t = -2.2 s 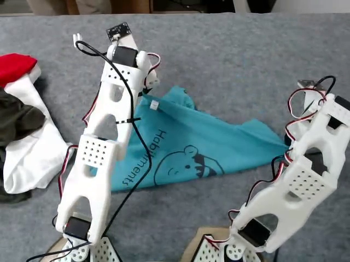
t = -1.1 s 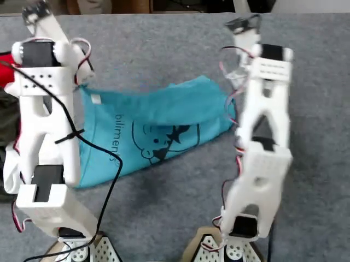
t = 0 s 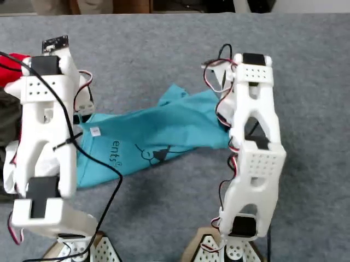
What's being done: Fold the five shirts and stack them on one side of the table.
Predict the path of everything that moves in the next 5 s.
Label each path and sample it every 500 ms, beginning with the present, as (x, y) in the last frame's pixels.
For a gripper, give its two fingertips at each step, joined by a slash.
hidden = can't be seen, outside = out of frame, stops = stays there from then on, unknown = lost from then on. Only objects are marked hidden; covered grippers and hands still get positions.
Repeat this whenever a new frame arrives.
teal T-shirt: (150, 136) (161, 145) (164, 150) (164, 153) (164, 153) (164, 153) (164, 153) (165, 153) (166, 152) (169, 151) (180, 148)
left gripper: (81, 124)/(78, 126) (70, 148)/(67, 149) (68, 158)/(65, 159) (68, 163)/(66, 164) (68, 163)/(66, 164) (69, 164)/(66, 165) (69, 164)/(66, 165) (69, 164)/(67, 165) (69, 164)/(66, 165) (64, 158)/(61, 159) (42, 132)/(39, 134)
right gripper: (227, 132)/(230, 133) (226, 170)/(229, 170) (235, 176)/(243, 174) (239, 166)/(252, 162) (218, 132)/(232, 127) (210, 132)/(223, 127) (202, 133)/(215, 126) (199, 134)/(209, 128) (203, 128)/(207, 127) (216, 106)/(220, 105) (264, 97)/(266, 98)

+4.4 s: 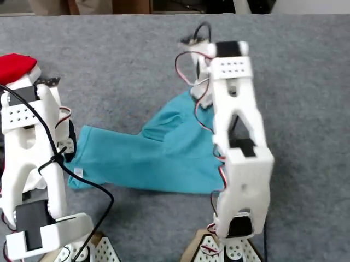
teal T-shirt: (167, 151) (178, 148) (189, 146) (200, 143) (206, 143) (188, 118) (176, 98) (174, 102) (177, 124) (178, 135) (177, 138)
left gripper: (68, 163)/(66, 164) (47, 137)/(44, 139) (25, 112)/(22, 114) (3, 86)/(0, 90) (25, 106)/(21, 109) (57, 84)/(54, 88) (76, 53)/(73, 55) (85, 56)/(81, 58) (84, 86)/(81, 88) (88, 113)/(85, 114) (90, 140)/(87, 141)
right gripper: (207, 108)/(211, 106) (254, 99)/(257, 100) (302, 90)/(303, 93) (349, 81)/(349, 86) (348, 102)/(349, 106) (282, 23)/(286, 23) outside (241, 18)/(245, 17) (244, 49)/(248, 48) (250, 93)/(253, 92) (252, 140)/(255, 139)

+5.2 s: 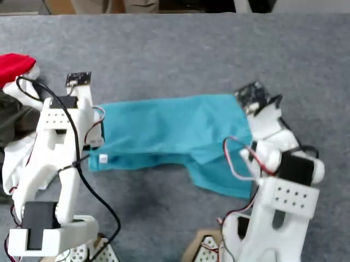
left gripper: (91, 151)/(87, 152) (93, 155)/(89, 156) (95, 160)/(91, 160) (91, 159)/(88, 159) (97, 157)/(89, 158) (90, 139)/(73, 144) (97, 126)/(80, 129) (97, 122)/(90, 123) (95, 113)/(91, 113) (94, 111)/(86, 111) (92, 112)/(81, 111)
right gripper: (252, 158)/(255, 157) (251, 173)/(255, 172) (251, 187)/(254, 186) (249, 190)/(253, 189) (249, 190)/(252, 189) (249, 202)/(260, 194) (242, 154)/(255, 146) (236, 120)/(245, 116) (236, 108)/(241, 106) (237, 103)/(244, 101) (239, 100)/(250, 96)

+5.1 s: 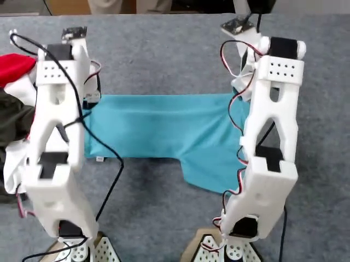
teal T-shirt: (174, 133) (174, 133) (174, 133) (174, 133) (174, 133) (174, 133) (174, 133) (174, 133) (173, 132) (169, 129) (166, 125)
left gripper: (91, 112)/(80, 111) (98, 148)/(85, 147) (94, 153)/(84, 151) (92, 154)/(83, 153) (92, 159)/(83, 159) (92, 164)/(84, 165) stops
right gripper: (240, 99)/(251, 96) (239, 124)/(250, 120) (246, 142)/(256, 138) (248, 151)/(258, 146) (232, 172)/(244, 169) (216, 194)/(229, 191) (216, 192)/(226, 189) (216, 189)/(223, 188) (216, 183)/(220, 181) (215, 156)/(219, 155) (212, 132)/(216, 130)

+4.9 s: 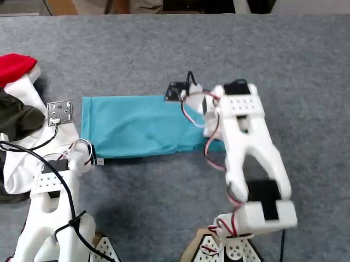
left gripper: (93, 165)/(84, 166) (93, 165)/(84, 166) (93, 164)/(84, 165) (92, 163)/(83, 165) (91, 162)/(82, 164) (88, 143)/(74, 150) (85, 131)/(67, 140) (81, 127)/(60, 134) (83, 118)/(58, 126) (94, 125)/(71, 128) (95, 126)/(82, 128)
right gripper: (214, 135)/(219, 134) (203, 119)/(207, 117) (204, 117)/(211, 114) (210, 119)/(220, 115) (215, 121)/(228, 116) (225, 119)/(238, 114) (231, 123)/(244, 118) (236, 133)/(245, 129) (244, 138)/(250, 134) stops

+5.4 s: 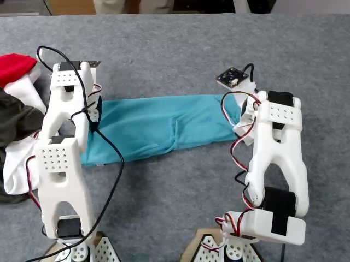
teal T-shirt: (165, 126) (169, 125) (182, 122) (196, 120) (202, 120) (204, 120) (206, 120) stops
left gripper: (95, 130)/(91, 130) (111, 119)/(107, 119) (148, 106)/(144, 106) (192, 107)/(188, 107) (215, 110)/(209, 110) (226, 113)/(216, 112) (236, 116)/(223, 115) (160, 85)/(146, 83) (122, 93)/(106, 92) (115, 127)/(101, 125) (115, 147)/(101, 146)
right gripper: (244, 138)/(250, 134) (264, 147)/(271, 146) (278, 147)/(285, 148) (281, 147)/(287, 148) (281, 147)/(287, 148) (281, 147)/(287, 148) (281, 147)/(287, 148) (249, 118)/(259, 117) (214, 100)/(228, 96) (205, 102)/(219, 97) (217, 106)/(225, 103)

